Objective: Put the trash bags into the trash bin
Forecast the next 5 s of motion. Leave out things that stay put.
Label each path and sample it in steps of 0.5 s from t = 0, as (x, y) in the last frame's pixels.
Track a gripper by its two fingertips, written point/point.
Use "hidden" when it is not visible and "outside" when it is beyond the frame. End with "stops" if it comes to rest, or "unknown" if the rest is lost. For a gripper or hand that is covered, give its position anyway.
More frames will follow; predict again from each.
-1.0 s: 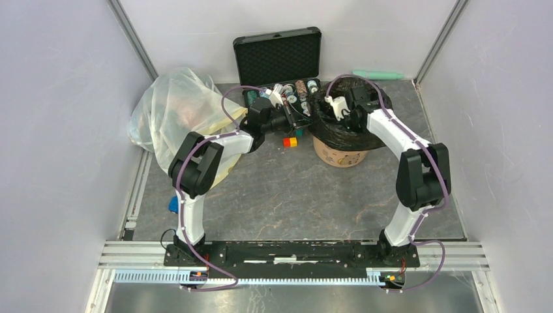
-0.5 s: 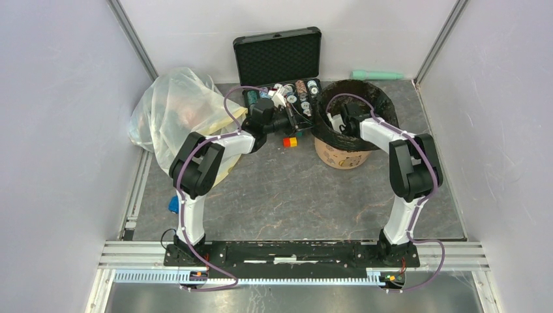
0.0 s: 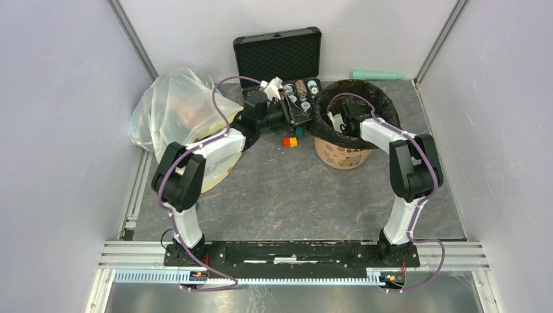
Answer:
robot's left gripper: (308, 119)/(312, 117) (297, 119)/(302, 116) (300, 125)/(306, 123) (293, 128)/(299, 127) (280, 132)/(287, 132) (273, 141)/(281, 141) (259, 142)/(272, 142) (232, 145)/(252, 145) (224, 167)/(245, 166) (222, 165)/(244, 164) (196, 154)/(219, 150)
robot's right gripper: (346, 159)/(346, 159) (349, 148)/(349, 148) (353, 141)/(355, 140) (356, 111)/(372, 106) (339, 137)/(360, 120) (341, 145)/(362, 130) (338, 126)/(361, 111) (366, 129)/(398, 119) (374, 161)/(401, 166) (369, 156)/(396, 158) (372, 151)/(398, 151)

